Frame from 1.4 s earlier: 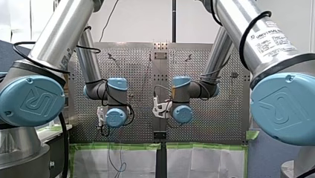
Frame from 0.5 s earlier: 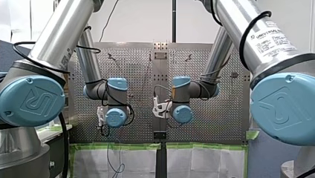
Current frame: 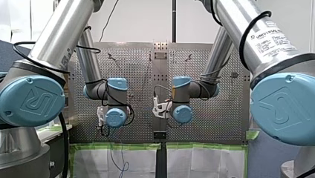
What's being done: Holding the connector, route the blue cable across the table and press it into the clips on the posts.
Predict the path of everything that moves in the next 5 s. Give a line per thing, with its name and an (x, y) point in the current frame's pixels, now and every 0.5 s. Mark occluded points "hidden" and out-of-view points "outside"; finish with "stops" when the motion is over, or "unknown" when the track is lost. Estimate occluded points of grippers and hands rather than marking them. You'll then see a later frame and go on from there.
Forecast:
blue cable with connector: (123, 140) (122, 140) (122, 140) (122, 140) (122, 141) (121, 141) (121, 142) (121, 141) (119, 139) (119, 134) (118, 130)
robot's left gripper: (128, 108) (128, 107) (128, 108) (128, 107) (127, 111) (127, 112) (127, 112) (127, 112) (120, 107) (116, 92) (112, 77)
robot's right gripper: (168, 106) (168, 106) (168, 106) (168, 106) (167, 109) (167, 121) (167, 121) (167, 121) (164, 107) (156, 86) (151, 73)

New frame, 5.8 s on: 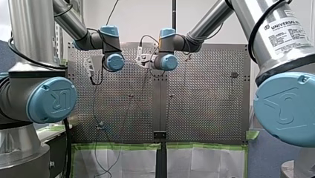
blue cable with connector: (114, 124) (112, 121) (108, 119) (106, 117) (105, 116) (105, 115) (105, 115) (105, 114) (107, 114) stops
robot's left gripper: (107, 59) (106, 54) (102, 55) (101, 54) (101, 54) (102, 57) (102, 62) (100, 64) (101, 68) (102, 70) (104, 62)
robot's right gripper: (144, 63) (139, 58) (136, 59) (134, 60) (133, 54) (134, 50) (135, 50) (135, 58) (135, 59) (136, 60) (137, 62)

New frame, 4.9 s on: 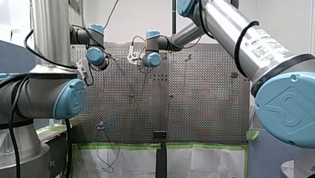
blue cable with connector: (109, 115) (109, 114) (109, 114) (110, 114) (109, 114) (109, 114) (108, 113) (107, 110) (106, 106) (106, 103) (108, 102)
robot's left gripper: (103, 64) (106, 52) (113, 47) (117, 54) (119, 59) (119, 59) (118, 61) (117, 68) (117, 75) (116, 90) (119, 96)
robot's right gripper: (137, 62) (137, 62) (137, 62) (140, 62) (140, 62) (140, 62) (140, 62) (140, 67) (142, 78) (144, 89) (146, 92)

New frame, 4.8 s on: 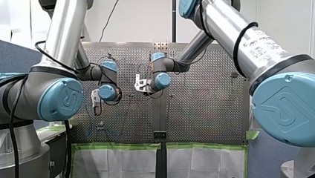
robot's left gripper: (118, 95) (120, 96) (121, 96) (121, 98) (122, 93) (119, 97) (118, 97) (121, 93) (131, 92) (143, 95) (140, 96)
robot's right gripper: (145, 92) (148, 91) (151, 95) (154, 93) (157, 93) (158, 93) (157, 93) (157, 93) (159, 93) stops

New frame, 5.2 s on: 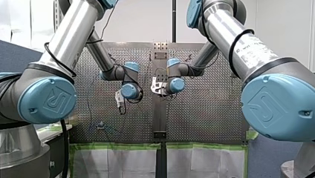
blue cable with connector: (112, 100) (112, 100) (112, 100) (112, 100) (111, 97) (111, 95) (113, 93) (115, 90) (118, 93) (124, 103) (130, 114)
robot's left gripper: (140, 94) (142, 99) (143, 99) (141, 99) (141, 94) (139, 86) (139, 74) (138, 58) (136, 45) (138, 51) (140, 56)
robot's right gripper: (160, 93) (160, 93) (160, 93) (160, 93) (160, 86) (162, 78) (161, 67) (163, 52) (166, 37) (165, 46) (167, 51)

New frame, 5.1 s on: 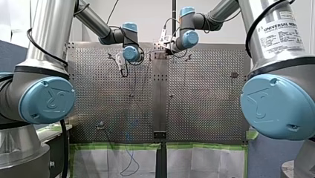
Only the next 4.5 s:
robot's left gripper: (140, 56) (141, 60) (139, 58) (139, 60) (138, 61) (142, 60) (147, 54) (155, 49) (162, 54) (159, 51)
robot's right gripper: (167, 51) (171, 53) (174, 54) (178, 55) (178, 58) stops

